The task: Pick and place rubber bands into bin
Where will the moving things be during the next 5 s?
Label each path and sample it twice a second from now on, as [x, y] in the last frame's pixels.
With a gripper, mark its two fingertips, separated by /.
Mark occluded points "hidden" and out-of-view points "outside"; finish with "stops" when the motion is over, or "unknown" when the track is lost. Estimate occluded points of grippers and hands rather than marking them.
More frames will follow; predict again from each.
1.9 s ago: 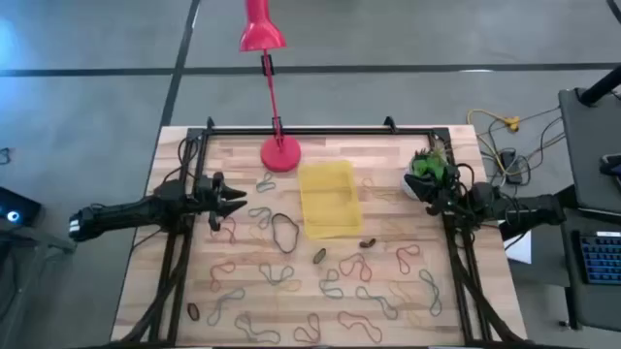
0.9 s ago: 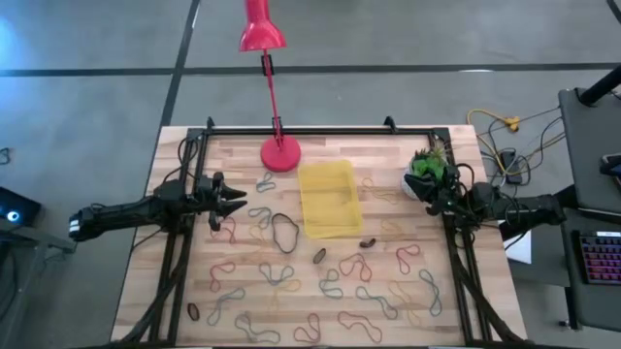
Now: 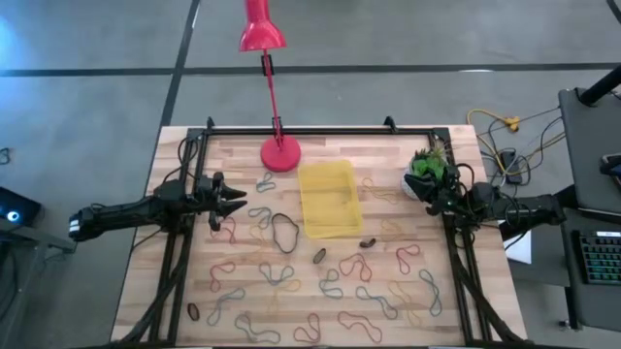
yellow rubber band: [378, 191] [378, 191] [378, 191] [378, 191] [378, 191] [378, 191] [378, 191] [378, 191] [378, 191] [376, 187] [363, 179]
robot's right gripper: [404, 177]/[403, 175] [414, 166]/[413, 165] [420, 156]/[419, 155] [374, 175]/[375, 173] [376, 205]/[382, 196] [375, 201]/[379, 192] [377, 199]/[381, 189] [375, 201]/[377, 193] [374, 203]/[374, 202] [361, 197]/[361, 197] [342, 182]/[342, 182]

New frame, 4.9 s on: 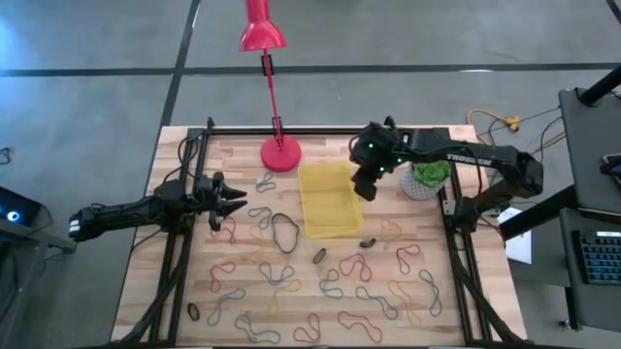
yellow rubber band: [373, 180] [335, 177] [331, 180] stops
blue rubber band: [266, 183] [266, 183] [266, 183] [266, 183] [266, 183] [266, 183] [266, 183] [266, 183] [266, 183] [280, 167] [294, 157]
robot's left gripper: [249, 197]/[249, 204] [249, 197]/[249, 204] [249, 196]/[249, 203] [212, 164]/[207, 169] [241, 180]/[245, 186] [261, 190]/[263, 197] [263, 179]/[266, 186] [260, 183]/[263, 189] [259, 184]/[261, 188] [280, 186]/[280, 186] [305, 151]/[305, 151]
robot's right gripper: [351, 181]/[351, 181] [335, 182]/[336, 179] [327, 182]/[331, 168] [326, 185]/[332, 173] [327, 184]/[333, 173] [356, 183]/[359, 170] [362, 182]/[363, 168] [366, 179]/[369, 166] [358, 175]/[363, 163] stops

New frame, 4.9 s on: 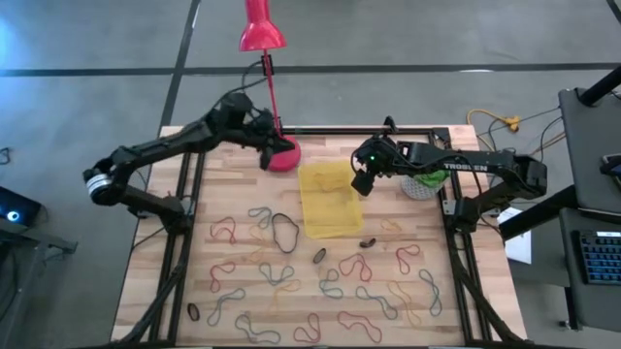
blue rubber band: [292, 154] [303, 171] [313, 187] [319, 197] stops
large black rubber band: [285, 233] [285, 233] [285, 233] [285, 233] [285, 232] [293, 226] [311, 213] [329, 200] [335, 196] [328, 202] [328, 202]
robot's left gripper: [297, 148]/[297, 148] [317, 172]/[318, 174] [270, 190]/[271, 198] [276, 205]/[277, 213] [278, 212]/[279, 219] [291, 191]/[291, 191] [318, 177]/[318, 177] [332, 161]/[332, 161] [314, 177]/[315, 184] [285, 186]/[284, 195] [262, 192]/[262, 201]
robot's right gripper: [356, 172]/[363, 161] [367, 173]/[373, 162] [362, 170]/[366, 158] [359, 170]/[364, 157] [361, 172]/[366, 160] [362, 172]/[367, 160] [366, 165]/[373, 153] [372, 167]/[379, 155] [372, 167]/[379, 155] [380, 213]/[378, 200] [375, 245]/[372, 231]

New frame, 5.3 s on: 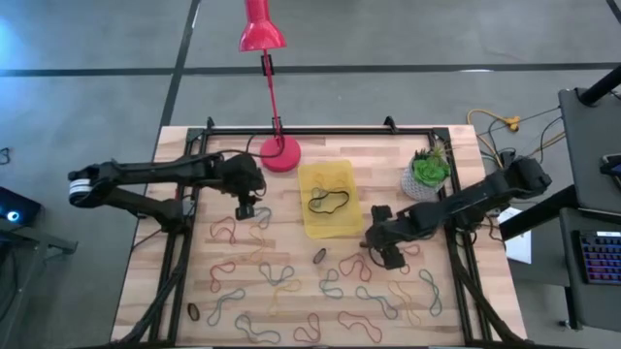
yellow rubber band: [330, 181] [330, 181] [326, 178] [319, 174] stops
blue rubber band: [319, 197] [319, 197] [315, 194] [309, 189] stops
large black rubber band: [328, 202] [328, 202] [323, 197] [315, 189] stops
small black rubber band: [368, 243] hidden hidden hidden [314, 200] stops
yellow rubber band: hidden hidden hidden [391, 232] [391, 232] [391, 232] hidden hidden hidden [369, 197] [340, 187]
robot's right gripper: [374, 250]/[371, 236] [369, 252]/[367, 241] [371, 242]/[371, 241] [343, 170]/[343, 170] [319, 189]/[323, 182] [371, 212]/[373, 197] [384, 228]/[382, 215] [386, 235]/[384, 223] [383, 227]/[382, 222] [366, 201]/[366, 201] [326, 171]/[327, 170]

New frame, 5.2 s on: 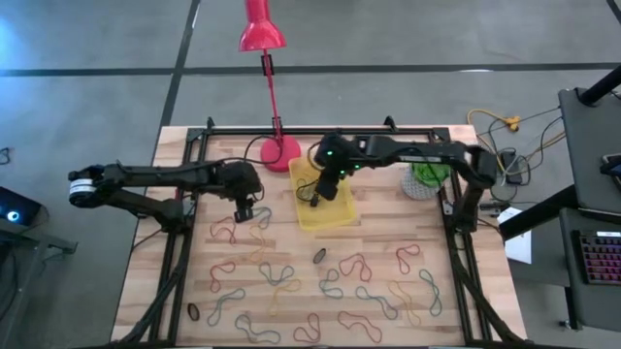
blue rubber band: [261, 216] [261, 216] [261, 216] [266, 208] [288, 187] [313, 181] [321, 188] stops
robot's left gripper: [254, 192]/[256, 201] [264, 199]/[264, 207] [264, 209]/[263, 217] [264, 215]/[264, 216] [289, 168]/[289, 168] [316, 165]/[316, 166] [284, 178]/[284, 186] [238, 212]/[240, 220] [217, 216]/[222, 223] [213, 217]/[219, 223] [224, 216]/[230, 223]
robot's right gripper: [319, 179]/[322, 174] [326, 180]/[328, 167] [337, 184]/[340, 171] [336, 187]/[339, 175] [334, 181]/[338, 169] [343, 165]/[348, 152] [360, 181]/[364, 169] [348, 175]/[351, 162] [347, 170]/[351, 157] stops

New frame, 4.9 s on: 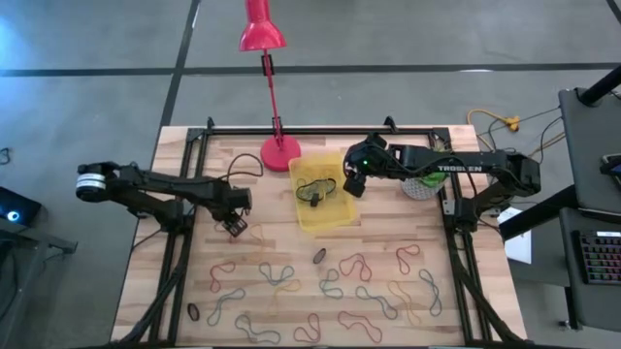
red rubber band: [227, 228] [227, 228] [243, 223] [255, 220] [255, 223] [255, 223] [255, 223] [255, 223] [255, 223] [259, 219] [277, 206]
yellow rubber band: [256, 243] [256, 243] [256, 243] [256, 243] [256, 243] [256, 243] [256, 243] [256, 243] [256, 243] [260, 239] [274, 221]
robot's left gripper: [226, 216]/[232, 222] [225, 221]/[228, 225] [237, 218]/[237, 218] [263, 199]/[263, 199] [259, 206]/[261, 211] [255, 212]/[260, 220] [248, 206]/[253, 215] [248, 210]/[253, 218] [249, 212]/[254, 221] [254, 222]/[254, 222] [285, 185]/[285, 185]

